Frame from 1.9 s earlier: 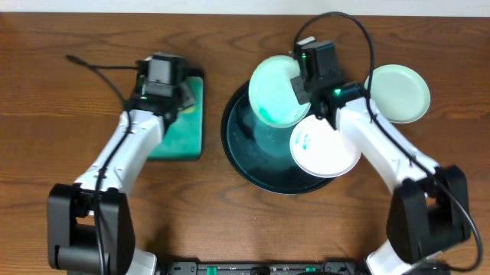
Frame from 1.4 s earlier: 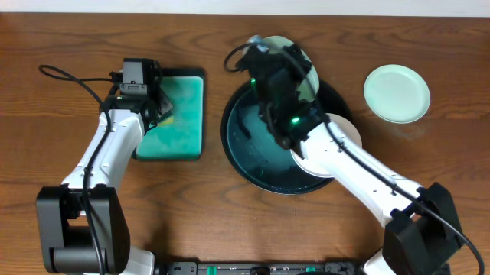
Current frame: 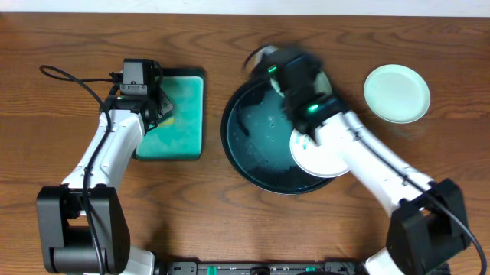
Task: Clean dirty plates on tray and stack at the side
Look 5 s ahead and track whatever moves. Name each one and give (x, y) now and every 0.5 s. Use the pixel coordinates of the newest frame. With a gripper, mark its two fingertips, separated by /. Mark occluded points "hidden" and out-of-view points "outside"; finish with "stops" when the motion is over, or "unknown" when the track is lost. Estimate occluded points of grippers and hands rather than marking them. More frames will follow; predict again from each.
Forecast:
pale green plate: (299, 79) (371, 68) (402, 81) (396, 92) stops
white plate: (325, 145) (325, 145) (325, 145) (325, 145) (325, 145) (325, 145) (325, 145) (325, 145) (325, 145) (312, 118) (292, 107)
robot's right gripper: (303, 57)/(303, 57) (411, 56)/(411, 56) (443, 101)/(444, 102) (420, 99)/(426, 109) (382, 80)/(405, 92) (328, 119)/(366, 122) (335, 142)/(375, 147) (348, 153)/(376, 162) (355, 155)/(360, 158) (351, 145)/(351, 145) (317, 104)/(317, 104)

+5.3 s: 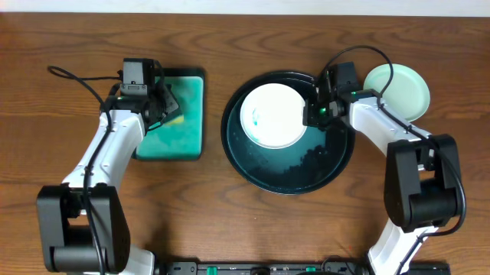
white plate: (273, 115) (279, 124) (279, 128) (279, 128) (277, 130) (276, 130) (273, 131) (273, 131) (274, 131) (276, 131) (289, 106)
green and yellow sponge: (169, 108) (175, 115) (173, 110) (213, 99) (260, 120) (261, 124) (253, 115) (265, 129) (248, 121) (220, 99) (177, 105)
robot's left gripper: (166, 93)/(167, 92) (172, 103)/(174, 103) (170, 97)/(171, 97) (211, 87)/(213, 86) (275, 104)/(276, 103) (266, 115)/(268, 115) (258, 103)/(260, 103) (277, 128)/(278, 128) (252, 118)/(253, 118) (216, 83)/(218, 83) (171, 91)/(172, 90)
robot's right gripper: (305, 118)/(305, 118) (311, 128)/(311, 128) (311, 132)/(311, 132) (310, 130)/(310, 130) (306, 130)/(306, 130) (306, 130)/(306, 130) (304, 131)/(304, 131) (304, 131)/(304, 131) (304, 130)/(304, 130) (308, 127)/(308, 127) (319, 93)/(319, 93)

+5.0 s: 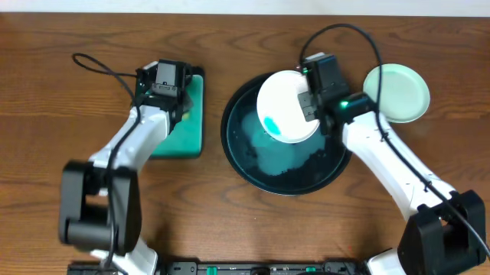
white plate: (289, 106) (287, 86) (295, 84) (306, 85) (312, 86) (315, 87) (342, 87) (403, 85) (397, 91) stops
green and yellow sponge: (177, 105) (168, 111) (166, 112) stops
robot's left gripper: (171, 91)/(172, 90) (157, 103)/(167, 97) (141, 89)/(164, 73) stops
robot's right gripper: (319, 93)/(319, 93) (302, 67)/(302, 67) (296, 56)/(296, 56) (304, 61)/(304, 61) (309, 71)/(309, 71) (301, 83)/(301, 83) (386, 73)/(386, 73) (433, 103)/(433, 103) (425, 98)/(443, 123) (381, 101)/(418, 118) (374, 103)/(411, 118)

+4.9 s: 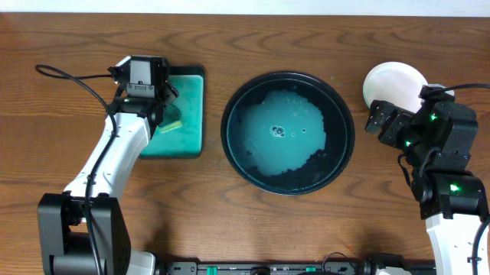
robot's left gripper: (141, 91)/(165, 75) (141, 91)/(165, 75) (140, 91)/(165, 75) (141, 91)/(165, 75) (141, 91)/(165, 75) (141, 91)/(165, 75) (141, 91)/(165, 75) (140, 91)/(165, 75) (136, 106)/(164, 96) (134, 133)/(167, 133) (132, 146)/(166, 147)
robot's right gripper: (374, 103)/(411, 117) (370, 116)/(407, 131) (350, 127)/(389, 132) (348, 150)/(388, 148) (349, 154)/(392, 150) (348, 158)/(389, 155) stops

